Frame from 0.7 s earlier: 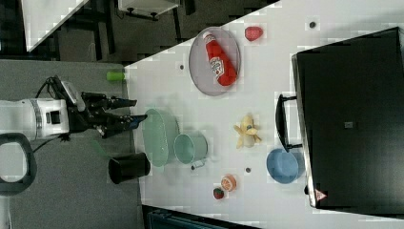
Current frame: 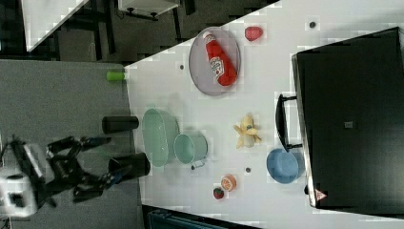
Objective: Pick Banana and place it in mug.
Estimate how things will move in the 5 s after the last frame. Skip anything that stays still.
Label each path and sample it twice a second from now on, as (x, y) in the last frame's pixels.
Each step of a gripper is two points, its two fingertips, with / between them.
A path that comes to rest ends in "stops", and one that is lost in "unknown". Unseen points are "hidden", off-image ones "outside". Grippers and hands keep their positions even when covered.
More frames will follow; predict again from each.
yellow peeled banana toy: (247, 132) (247, 132) (247, 132) (247, 133) (246, 134) (226, 132) (207, 130) (187, 127) (145, 133) (134, 142) (148, 145)
black robot gripper: (111, 139)/(131, 168) (162, 139)/(176, 157) (213, 138)/(221, 146) (246, 139)/(252, 141) (257, 140)/(263, 144) (237, 139)/(243, 142) (217, 138)/(223, 140) (197, 137)/(203, 138) (154, 144)/(162, 146) (140, 150)/(147, 155) (150, 151)/(158, 157)

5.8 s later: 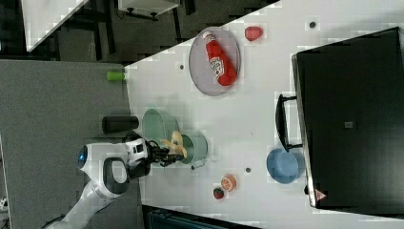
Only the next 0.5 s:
yellow peeled banana toy: (176, 146) (186, 147)
black robot gripper: (176, 151)/(184, 156) (163, 144)/(177, 153)

